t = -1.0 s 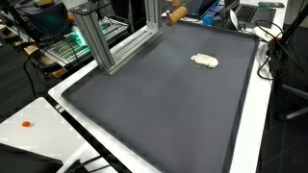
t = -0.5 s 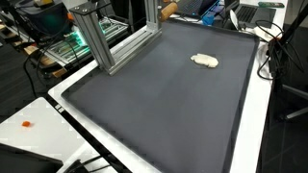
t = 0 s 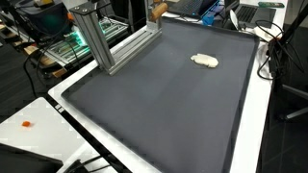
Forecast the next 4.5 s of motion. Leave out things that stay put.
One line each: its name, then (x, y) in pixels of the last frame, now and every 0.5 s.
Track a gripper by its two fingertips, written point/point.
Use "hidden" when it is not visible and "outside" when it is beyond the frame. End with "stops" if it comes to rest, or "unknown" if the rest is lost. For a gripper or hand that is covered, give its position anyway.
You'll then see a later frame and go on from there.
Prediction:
wooden dough roller: (158, 11) (152, 10) (149, 8) (145, 9) (143, 10) (143, 11) stops
gripper: outside outside outside outside outside outside outside outside outside (178, 1)/outside

